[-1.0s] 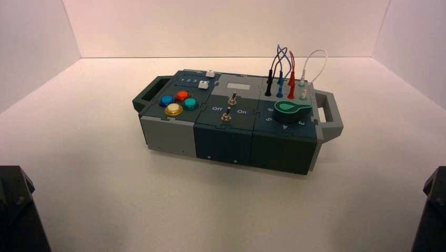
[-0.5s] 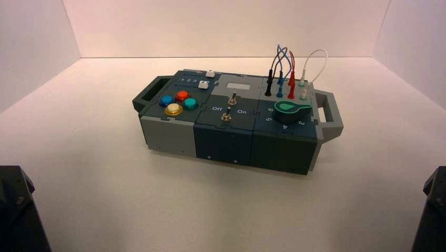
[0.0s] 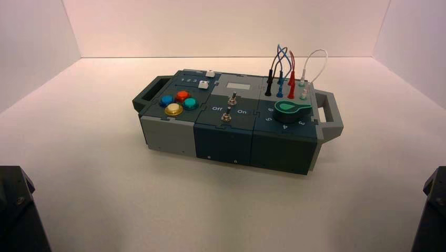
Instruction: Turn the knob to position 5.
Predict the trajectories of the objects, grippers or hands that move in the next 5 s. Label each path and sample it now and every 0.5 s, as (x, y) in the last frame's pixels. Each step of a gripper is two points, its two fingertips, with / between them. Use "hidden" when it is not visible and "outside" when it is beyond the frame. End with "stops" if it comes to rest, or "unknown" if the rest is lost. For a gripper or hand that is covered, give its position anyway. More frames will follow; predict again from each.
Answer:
left gripper: outside (177, 11)/(180, 8) (188, 36)/(192, 33) (196, 48)/(199, 45) (197, 61)/(200, 58) (196, 65)/(200, 62) stops
right gripper: outside outside outside outside (359, 21)/(361, 24) (335, 58)/(338, 60) (324, 78)/(327, 79) (317, 88)/(320, 89) (309, 95)/(313, 97) (305, 97)/(308, 99) (302, 100)/(306, 102)

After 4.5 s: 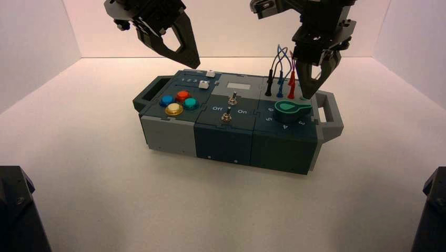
right gripper: (305, 97)/(308, 99) (302, 100)/(306, 102) (300, 103)/(304, 104) (305, 106)/(308, 107) (307, 110)/(311, 110) (304, 115)/(308, 116) (301, 120)/(305, 121) (297, 124)/(300, 125) (290, 125)/(293, 126) (285, 126)/(288, 128) (281, 125)/(284, 126)

